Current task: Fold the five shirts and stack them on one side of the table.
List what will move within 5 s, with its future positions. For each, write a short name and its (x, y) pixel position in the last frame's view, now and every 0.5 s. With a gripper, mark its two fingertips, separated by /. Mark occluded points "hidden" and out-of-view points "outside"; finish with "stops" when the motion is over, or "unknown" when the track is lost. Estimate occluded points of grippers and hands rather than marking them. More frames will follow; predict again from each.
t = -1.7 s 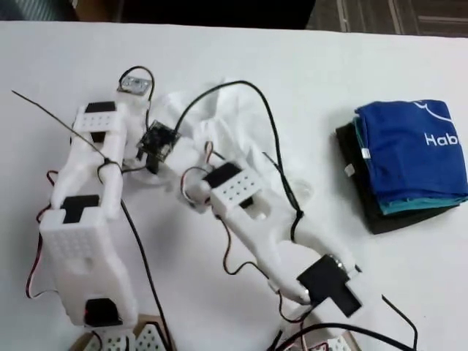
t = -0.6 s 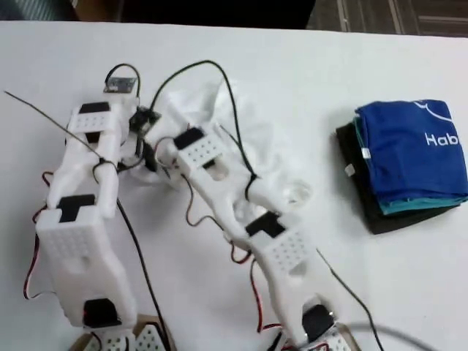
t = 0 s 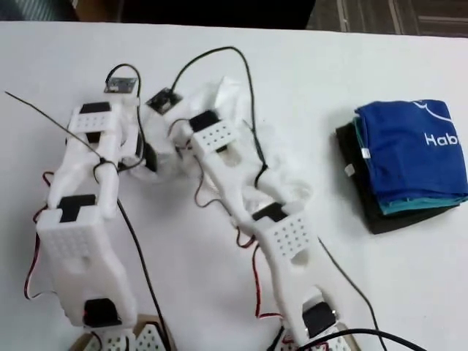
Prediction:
white printed shirt: (223, 146) (230, 141) (238, 136) (252, 132) (267, 128) (263, 131) (257, 137) stops
left gripper: (134, 167)/(155, 173) (133, 162)/(152, 167) (132, 156)/(150, 161) (138, 162)/(151, 167) (145, 168)/(151, 173) (134, 175)/(150, 186) (137, 155)/(164, 165) (146, 143)/(166, 151) (155, 131)/(168, 138) (167, 124)/(177, 129) (182, 122)/(194, 128)
right gripper: (186, 148)/(192, 143) (239, 106)/(246, 102) (292, 64)/(299, 61) (330, 58)/(336, 56) (367, 51)/(374, 51) (362, 49)/(369, 49) (355, 48)/(362, 48) (353, 48)/(359, 48) (350, 48)/(356, 48) (345, 48)/(351, 48) (337, 49)/(343, 48)

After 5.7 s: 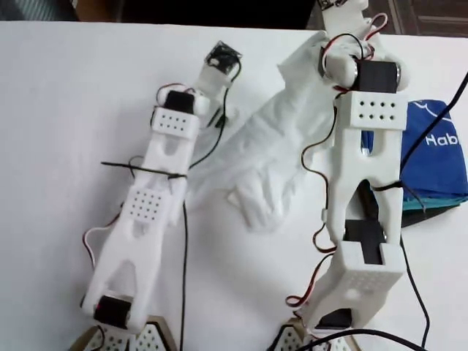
white printed shirt: (254, 138) (252, 137) (247, 135) (218, 123) (209, 114) (161, 150) (159, 162) (158, 163) (157, 163) (159, 161) (167, 152)
left gripper: (203, 121)/(219, 127) (202, 125)/(207, 128) (175, 110)/(181, 113) (124, 73)/(130, 76) (86, 75)/(93, 78) (45, 86)/(52, 90) (38, 143)/(48, 147) (35, 153)/(44, 157) (32, 163)/(40, 166) (35, 164)/(44, 167) (41, 156)/(51, 159)
right gripper: (325, 50)/(332, 48) (325, 50)/(332, 48) (325, 49)/(331, 48) (328, 51)/(335, 49) (322, 38)/(331, 34) (325, 51)/(351, 40) (221, 126)/(240, 114) (196, 136)/(212, 125) (170, 147)/(183, 135) (183, 129)/(192, 121) (211, 90)/(217, 86)

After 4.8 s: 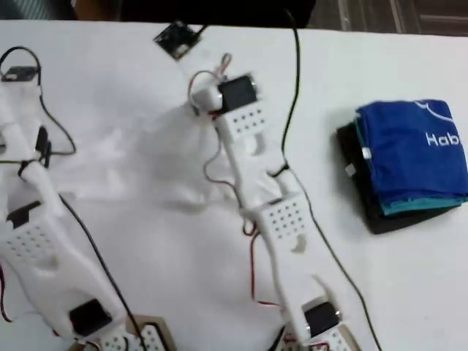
white printed shirt: (161, 159) (175, 143) (171, 165) (171, 165) (171, 165) (173, 162) stops
left gripper: (37, 164)/(47, 167) (45, 145)/(57, 148) (74, 168)/(102, 175) (65, 171)/(92, 176) (56, 173)/(82, 177) (59, 183)/(83, 187) (64, 189)/(88, 194) stops
right gripper: (196, 113)/(202, 109) (234, 56)/(241, 51) (244, 64)/(268, 53) (217, 95)/(237, 83) (191, 125)/(207, 113) (193, 129)/(203, 121) (198, 131)/(211, 122) (201, 131)/(213, 122) (193, 134)/(205, 125) (189, 136)/(197, 130) (195, 125)/(201, 121)

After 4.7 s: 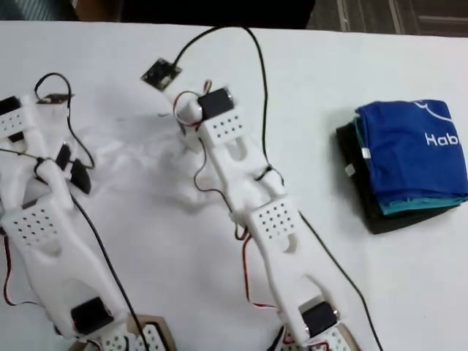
white printed shirt: (173, 161) (175, 159) (186, 147) (197, 139) (206, 137) stops
left gripper: (64, 189)/(89, 194) (64, 189)/(89, 194) (68, 167)/(91, 172) (76, 148)/(101, 153) (99, 147)/(127, 155) (118, 153)/(139, 160) (117, 143)/(128, 148) (115, 141)/(121, 145) (117, 147)/(122, 151) (117, 144)/(122, 147) (116, 133)/(122, 137)
right gripper: (189, 137)/(195, 132) (199, 117)/(205, 113) (224, 76)/(230, 72) (256, 49)/(263, 46) (280, 46)/(287, 43) stops

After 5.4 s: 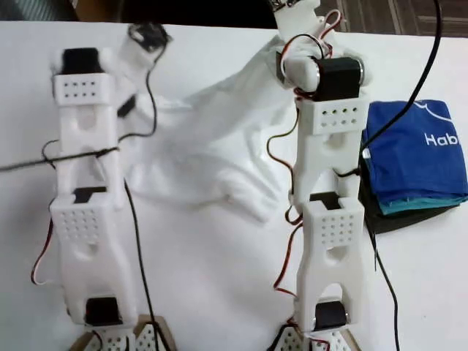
white printed shirt: (206, 136) (191, 115) (193, 114) (199, 138) (202, 162) (202, 180) (193, 174) (185, 169) (190, 168) (190, 171) (190, 184)
left gripper: (116, 125)/(121, 129) (61, 84)/(67, 88) (36, 79)/(43, 82) (17, 88)/(26, 89) (14, 116)/(23, 118) (13, 135)/(22, 137) (17, 115)/(26, 117) (21, 95)/(29, 98) (55, 110)/(62, 114) (68, 121)/(74, 125) (68, 149)/(74, 153)
right gripper: (279, 46)/(286, 43) (274, 15)/(283, 11) (298, 2)/(311, 0) (333, 7)/(352, 6) (342, 43)/(359, 38) (342, 66)/(356, 58) (305, 38)/(318, 32) (267, 11)/(279, 5) (257, 42)/(265, 37) (259, 61)/(267, 57) (262, 99)/(269, 95)

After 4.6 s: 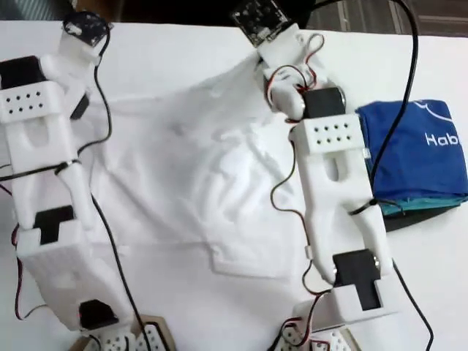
white printed shirt: (190, 171) (190, 187) (189, 200) (187, 206) (187, 208) (187, 209) (187, 209) (187, 209) (186, 209) (185, 206) (186, 204)
left gripper: (69, 123)/(75, 127) (67, 156)/(74, 159) (71, 191)/(77, 194) (81, 223)/(87, 226) (87, 237)/(94, 242) (86, 239)/(98, 246) (86, 241)/(101, 250) (74, 219)/(99, 224) (79, 192)/(103, 199) (66, 186)/(88, 191) (56, 180)/(76, 184)
right gripper: (260, 64)/(268, 59) (262, 108)/(269, 104) (265, 158)/(272, 154) (268, 207)/(275, 202) (271, 228)/(278, 224) (272, 234)/(280, 229) (273, 240)/(282, 234) (273, 234)/(293, 222) (267, 195)/(289, 181) (260, 168)/(275, 159) (259, 151)/(270, 145)

